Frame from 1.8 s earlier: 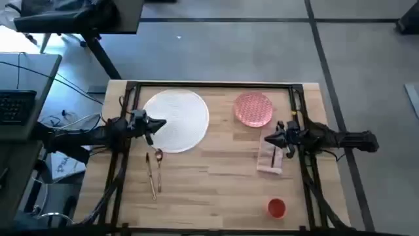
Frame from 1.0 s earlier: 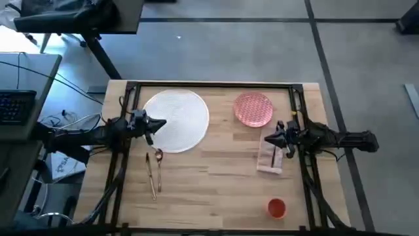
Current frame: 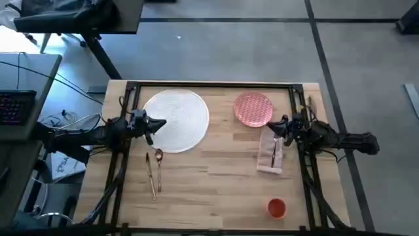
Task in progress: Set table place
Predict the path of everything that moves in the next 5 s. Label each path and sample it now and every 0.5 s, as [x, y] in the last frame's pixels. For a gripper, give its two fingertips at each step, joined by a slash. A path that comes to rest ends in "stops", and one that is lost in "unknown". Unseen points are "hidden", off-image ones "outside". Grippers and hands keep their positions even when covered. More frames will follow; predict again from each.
right gripper: [266, 125]/[267, 123] [282, 106]/[283, 104] [277, 107]/[278, 103] [266, 112]/[267, 106] [264, 123]/[267, 118] [270, 136]/[278, 134] [270, 141]/[278, 139] [270, 145]/[278, 144] stops

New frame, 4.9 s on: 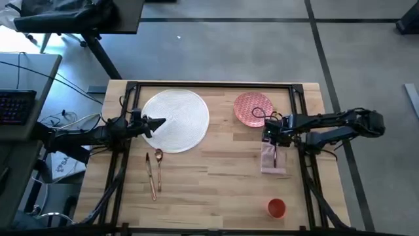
metal fork: [276, 148] [276, 148] [275, 149] [273, 145] [263, 124] [233, 105] [203, 87] [189, 84] [188, 88] [189, 88] [179, 116]
left gripper: [166, 120]/[166, 119] [166, 120]/[166, 119] [166, 120]/[166, 119] [166, 120]/[166, 119] [169, 121]/[169, 119] [179, 111]/[177, 108] [189, 102]/[185, 97] [196, 97]/[191, 90] [197, 96]/[193, 90] [194, 96]/[193, 92] [183, 121]/[181, 118]
right gripper: [274, 145]/[278, 144] [274, 145]/[278, 144] [273, 146]/[277, 145] [272, 143]/[275, 142] [261, 128]/[265, 127] [231, 110]/[234, 108] [202, 92]/[203, 90] [187, 87]/[189, 84] [186, 89]/[188, 85] [187, 90]/[189, 84] [206, 90]/[207, 83]

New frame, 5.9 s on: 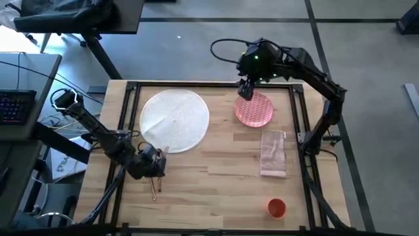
metal fork: [162, 167] [160, 170] [159, 173] stops
left gripper: [163, 165]/[160, 163] [162, 169]/[159, 167] [161, 174]/[157, 171] [162, 173]/[157, 170] [170, 155]/[166, 150] [178, 136]/[175, 130] [185, 129]/[183, 123] [191, 130]/[189, 124] [197, 131]/[195, 125] [200, 132]/[198, 126] [200, 133]/[197, 128]
right gripper: [241, 88]/[240, 82] [238, 87]/[236, 80] [235, 85]/[233, 78] [235, 87]/[232, 80] [245, 104]/[243, 97] [256, 122]/[255, 114] [262, 133]/[263, 127] [265, 140]/[269, 136] [267, 148]/[276, 145] [268, 151]/[278, 149] [270, 157]/[280, 161]

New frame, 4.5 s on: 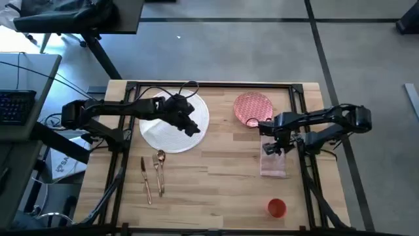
pink cloth napkin: [273, 153] [273, 153] [272, 154] [256, 152] [240, 150] [227, 149] [222, 152] [216, 155] [212, 157] [211, 157] [208, 160]
left gripper: [200, 132]/[198, 126] [200, 133]/[197, 128] [198, 136]/[195, 132] [194, 140]/[193, 135] [191, 143]/[191, 138] [190, 149]/[190, 143] [192, 157]/[193, 150] [194, 165]/[195, 158] [191, 170]/[193, 163] [191, 168]/[192, 165] [194, 153]/[195, 151]
right gripper: [268, 151]/[278, 149] [270, 157]/[280, 161] [275, 167]/[280, 170] [257, 157]/[260, 158] [239, 147]/[241, 145] [229, 142]/[230, 138] [230, 144]/[231, 140] [232, 146]/[233, 141] [239, 141]/[239, 134] [243, 138]/[242, 131] [243, 136]/[243, 130]

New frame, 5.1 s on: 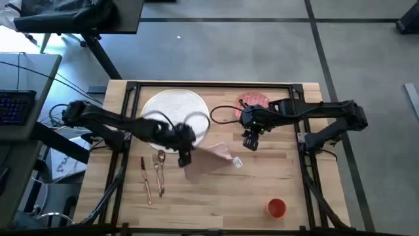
pink cloth napkin: [208, 161] [209, 145] [206, 155] [206, 155] [206, 156] [206, 156] [206, 157] [207, 157] [209, 157] [211, 153] [212, 153]
left gripper: [194, 149]/[195, 147] [198, 137]/[199, 135] [198, 140]/[199, 138] [198, 142]/[199, 140] [201, 143]/[201, 141] [203, 144]/[204, 142] [205, 145]/[206, 143] [206, 145]/[206, 143] [207, 141]/[207, 139] [205, 131]/[206, 129] [205, 139]/[207, 136]
right gripper: [243, 136]/[244, 130] [211, 136]/[213, 127] [205, 143]/[205, 137] [209, 142]/[210, 139] [211, 144]/[212, 141] [213, 146]/[213, 144] [214, 148]/[215, 146] [214, 148]/[215, 143] [213, 145]/[213, 136] [213, 134]/[211, 126] [227, 132]/[226, 125]

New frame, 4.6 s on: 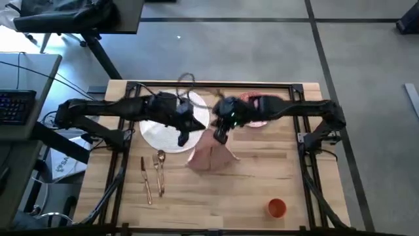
pink cloth napkin: [211, 152] [212, 153] [212, 154] [213, 152] [213, 148] [213, 135] [213, 122] [213, 111] [209, 108] [205, 105] [206, 106]
left gripper: [205, 128]/[206, 127] [205, 142]/[208, 138] [206, 156]/[210, 150] [209, 147]/[212, 143] [212, 131]/[214, 129] [210, 114]/[211, 112] [208, 97]/[209, 94] [205, 82]/[207, 79] [201, 73]/[202, 71] [197, 65]/[198, 63] [197, 66]/[198, 64]
right gripper: [213, 132]/[211, 124] [231, 132]/[229, 125] [249, 132]/[248, 126] [255, 127]/[257, 120] [255, 123]/[260, 115] [246, 126]/[251, 118] [237, 129]/[243, 120] [229, 133]/[234, 124] [224, 139]/[228, 129] [219, 146]/[222, 135] [205, 146]/[211, 136]

